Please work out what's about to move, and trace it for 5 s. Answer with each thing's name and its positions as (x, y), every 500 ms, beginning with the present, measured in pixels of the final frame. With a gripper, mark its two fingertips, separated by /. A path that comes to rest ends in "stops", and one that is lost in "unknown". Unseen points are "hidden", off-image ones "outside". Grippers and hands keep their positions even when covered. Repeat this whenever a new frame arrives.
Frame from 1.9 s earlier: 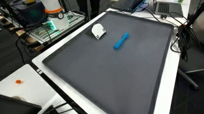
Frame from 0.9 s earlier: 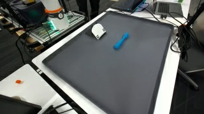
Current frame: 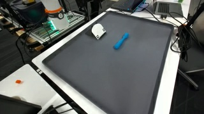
white dough scraper: (98, 31) (98, 31) (98, 31) (98, 31) (99, 31) (99, 31) (99, 31) (100, 31) (101, 29) (107, 21) (114, 19)
gripper: (87, 12)/(100, 8) (89, 17)/(101, 15) (91, 20)/(102, 19) (92, 22)/(103, 22) (94, 25)/(105, 25) (96, 27)/(106, 26) (99, 28)/(104, 28) (102, 29)/(102, 29) (103, 28)/(103, 28) (107, 19)/(108, 18) (111, 15)/(112, 15)

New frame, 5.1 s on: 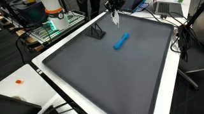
white dough scraper: (115, 18) (119, 20) (122, 21) (123, 22) (125, 22) (126, 24) (127, 27) (128, 29) (129, 30) (129, 30) (128, 31)
gripper: (113, 16)/(113, 16) (117, 19)/(117, 19) (119, 21)/(120, 21) (120, 21)/(120, 21) (122, 21)/(122, 21) (123, 24)/(123, 24) (125, 27)/(125, 26) (126, 29)/(126, 28) (126, 30)/(126, 30) stops

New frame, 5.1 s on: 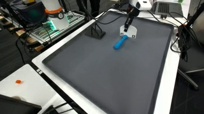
white dough scraper: (128, 32) (128, 32) (126, 32) (125, 32) (124, 32) (124, 33) (125, 30) (127, 27) (127, 25) (127, 26) (126, 27)
gripper: (125, 31)/(125, 31) (125, 32)/(125, 32) (123, 32)/(123, 32) (122, 32)/(122, 32) (122, 32)/(122, 32) (121, 32)/(121, 32) (122, 30)/(122, 30) (124, 26)/(124, 26) stops

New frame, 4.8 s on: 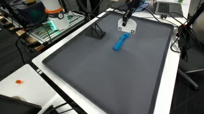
white dough scraper: (127, 26) (126, 29) (125, 32) (126, 34) (126, 35) (126, 36) (125, 37) (123, 37) (122, 36) (122, 36) (123, 35)
gripper: (124, 26)/(124, 26) (122, 29)/(122, 28) (122, 31)/(122, 31) (123, 33)/(123, 33) (123, 35)/(123, 34) (123, 36)/(123, 36) (122, 36)/(122, 36) (120, 36)/(120, 36) (119, 36)/(119, 36) (119, 36)/(119, 35) (120, 34)/(120, 34)

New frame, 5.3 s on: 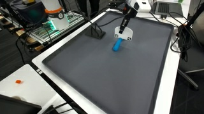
white dough scraper: (124, 34) (124, 32) (123, 34) (122, 35) (122, 37) (122, 38) (122, 39) (121, 40) (120, 39) (118, 38) (117, 38)
gripper: (120, 33)/(120, 33) (121, 32)/(121, 32) (120, 33)/(120, 33) (118, 35)/(118, 35) (119, 37)/(119, 36) (119, 38)/(119, 37) (119, 39)/(119, 38) (118, 39)/(118, 39) (116, 39)/(116, 39) (115, 38)/(115, 38) (114, 37)/(114, 37)

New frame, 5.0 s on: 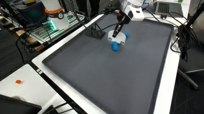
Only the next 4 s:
white dough scraper: (117, 38) (118, 35) (119, 35) (119, 37) (119, 39) (119, 41) (118, 42) (117, 43) (116, 43)
gripper: (114, 37)/(114, 37) (115, 35)/(115, 34) (115, 35)/(116, 35) (115, 37)/(115, 36) (116, 40)/(116, 39) (116, 41)/(116, 41) (115, 42)/(115, 42) (114, 43)/(114, 43) (113, 44)/(113, 43)

